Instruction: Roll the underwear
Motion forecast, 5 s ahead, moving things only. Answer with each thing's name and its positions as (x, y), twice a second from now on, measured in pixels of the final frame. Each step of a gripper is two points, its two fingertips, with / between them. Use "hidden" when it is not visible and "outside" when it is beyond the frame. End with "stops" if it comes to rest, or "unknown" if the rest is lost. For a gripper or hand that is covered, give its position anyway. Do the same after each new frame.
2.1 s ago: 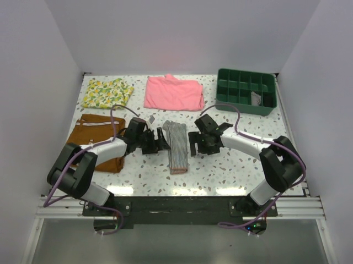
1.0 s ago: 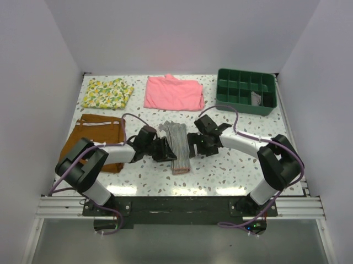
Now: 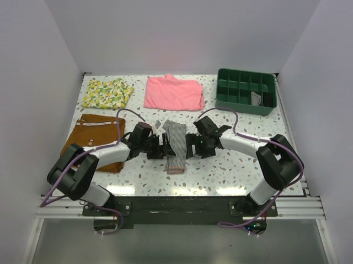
grey striped underwear: (176, 147) (175, 145) (173, 143) (169, 140) (167, 139) stops
robot's left gripper: (163, 157)/(175, 155) (173, 161)/(178, 159) (174, 160)/(174, 160) (157, 150)/(157, 150) (156, 150)/(156, 150) (160, 151)/(160, 151) (161, 151)/(161, 151) (160, 151)/(160, 151) (158, 150)/(160, 150) (134, 141)/(148, 137) (136, 146)/(149, 142)
robot's right gripper: (187, 158)/(201, 157) (188, 159)/(203, 158) (190, 156)/(204, 153) (176, 168)/(187, 156) (167, 166)/(175, 152) (162, 172)/(168, 157) (164, 166)/(168, 154) (166, 162)/(167, 159) (165, 161)/(165, 160) (163, 160)/(164, 159) (164, 155)/(165, 154)

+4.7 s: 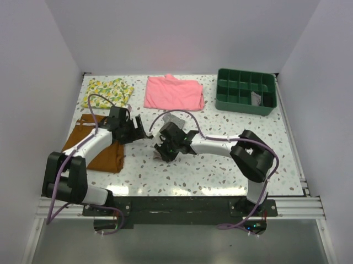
grey striped underwear: (168, 137) (168, 137) (168, 137) (168, 137) (168, 137) (168, 137) (171, 137) (173, 136) (174, 139) (174, 142) (174, 142)
robot's left gripper: (133, 141)/(147, 137) (138, 146)/(150, 142) (140, 146)/(152, 142) (144, 146)/(154, 143) (148, 144)/(157, 142) (152, 143)/(159, 141) (157, 142)/(158, 142) (160, 141)/(161, 141) (163, 149)/(164, 149) (158, 156)/(159, 156) (158, 156)/(159, 156)
robot's right gripper: (164, 159)/(164, 158) (163, 152)/(163, 152) (165, 147)/(166, 147) (166, 146)/(167, 146) (166, 145)/(166, 145) (166, 145)/(166, 145) (165, 145)/(167, 144) (169, 133)/(174, 130) (173, 153)/(178, 148) (168, 165)/(172, 158) (165, 170)/(168, 162)

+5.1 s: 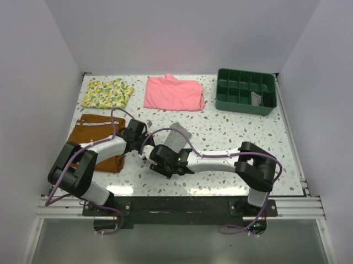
grey striped underwear: (174, 142) (174, 142) (173, 143) (171, 144) (168, 147) (169, 146) stops
robot's left gripper: (158, 156)/(159, 156) (158, 156)/(159, 156) (157, 156)/(159, 156) (133, 148)/(149, 142) (137, 146)/(152, 141) (142, 149)/(155, 145) (150, 152)/(163, 150) (155, 153)/(161, 152) (162, 151)/(162, 151) stops
robot's right gripper: (165, 170)/(168, 162) (166, 165)/(168, 160) (166, 164)/(167, 162) (160, 165)/(161, 164) (166, 164)/(167, 164) (169, 158)/(169, 158) (170, 157)/(170, 157) (170, 157)/(170, 157) (170, 155)/(172, 155) (167, 148)/(173, 144) (169, 156)/(175, 150)

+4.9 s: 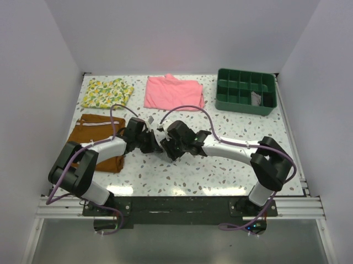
robot's left gripper: (161, 151)/(161, 151) (161, 151)/(161, 151) (161, 151)/(161, 151) (161, 151)/(161, 151) (161, 151)/(161, 151) (148, 146)/(159, 144) (148, 151)/(160, 149) (151, 151)/(161, 149) (158, 150)/(159, 150) stops
robot's right gripper: (169, 155)/(175, 150) (168, 158)/(174, 152) (166, 161)/(172, 154) (165, 159)/(171, 153) (167, 157)/(167, 157) (167, 156)/(168, 155) (165, 157)/(166, 157) (166, 157)/(166, 157) (165, 158)/(167, 158) (170, 152)/(177, 148) (163, 157)/(168, 150)

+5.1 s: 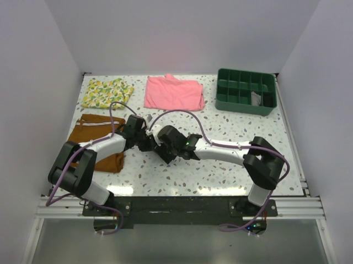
robot's left gripper: (158, 149)/(159, 149) (159, 149)/(159, 149) (158, 149)/(159, 149) (148, 144)/(162, 141) (149, 151)/(163, 148) (154, 152)/(166, 150) (162, 154)/(166, 152) (165, 153)/(165, 153) stops
robot's right gripper: (163, 157)/(168, 150) (164, 158)/(169, 151) (165, 156)/(166, 155) (170, 155)/(171, 154) (172, 157)/(172, 157) (172, 158)/(172, 159) (172, 159)/(173, 159) (171, 159)/(177, 158) (169, 158)/(175, 151) (164, 162)/(170, 154) (165, 164)/(171, 155)

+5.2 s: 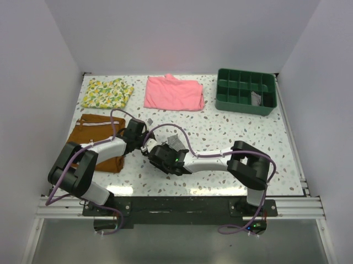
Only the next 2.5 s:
robot's left gripper: (163, 154)/(163, 154) (162, 154)/(164, 153) (145, 145)/(160, 140) (144, 147)/(158, 142) (150, 150)/(163, 146) (155, 157)/(166, 153)

